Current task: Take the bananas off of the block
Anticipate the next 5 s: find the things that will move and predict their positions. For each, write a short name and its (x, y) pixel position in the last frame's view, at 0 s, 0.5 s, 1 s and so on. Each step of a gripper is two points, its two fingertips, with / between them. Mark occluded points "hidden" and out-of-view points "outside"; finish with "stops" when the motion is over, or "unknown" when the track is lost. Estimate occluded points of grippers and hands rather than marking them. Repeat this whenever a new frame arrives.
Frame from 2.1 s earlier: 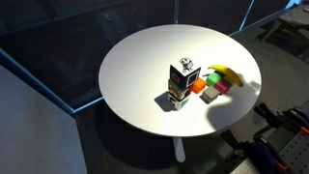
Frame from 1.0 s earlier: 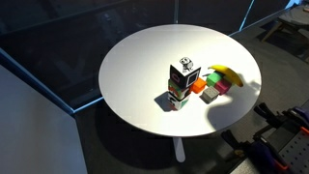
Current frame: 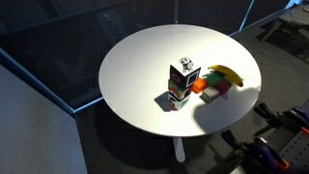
gripper: outside outside/(286, 7) (272, 7)/(257, 17) (251, 20)/(237, 29) (238, 35)/(226, 44) (234, 47)/(222, 55) (234, 54)/(222, 62) (234, 55)/(222, 62) (233, 59)/(222, 66) (231, 64)/(220, 71) (230, 67)/(220, 74)

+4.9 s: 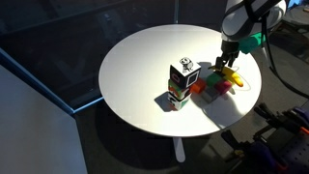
yellow banana: (227, 74) (226, 74) (226, 71) (226, 68) (221, 73) (219, 75) (217, 73) (213, 69) (210, 65) (208, 61) (204, 61)
gripper: (230, 67)/(220, 74) (227, 70)/(222, 74) (227, 68)/(222, 71) (226, 63)/(221, 67) (220, 69)/(216, 74) (218, 71)/(214, 76) (214, 69)/(211, 74) (210, 65)/(208, 70) (206, 61)/(206, 67) (204, 58)/(205, 64) (199, 60)/(201, 65)

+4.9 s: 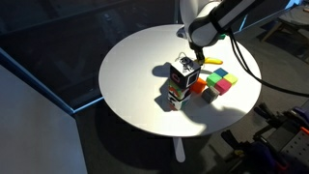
yellow banana: (205, 61) (200, 61) (199, 65) (197, 67) (195, 70) stops
gripper: (200, 60)/(201, 65) (195, 60)/(197, 65) (194, 64)/(196, 68) (193, 66)/(195, 71) (190, 62)/(196, 71) (192, 58)/(196, 68) (198, 56)/(199, 66) (209, 59)/(205, 69) (221, 63)/(212, 73) (228, 58)/(216, 67) (230, 47)/(216, 55)

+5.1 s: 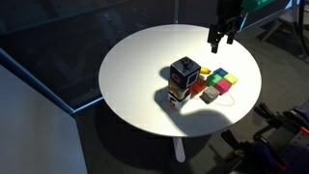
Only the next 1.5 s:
gripper: (230, 44)/(215, 52) (227, 37)/(211, 45) (226, 31)/(208, 40) (234, 28)/(215, 37)

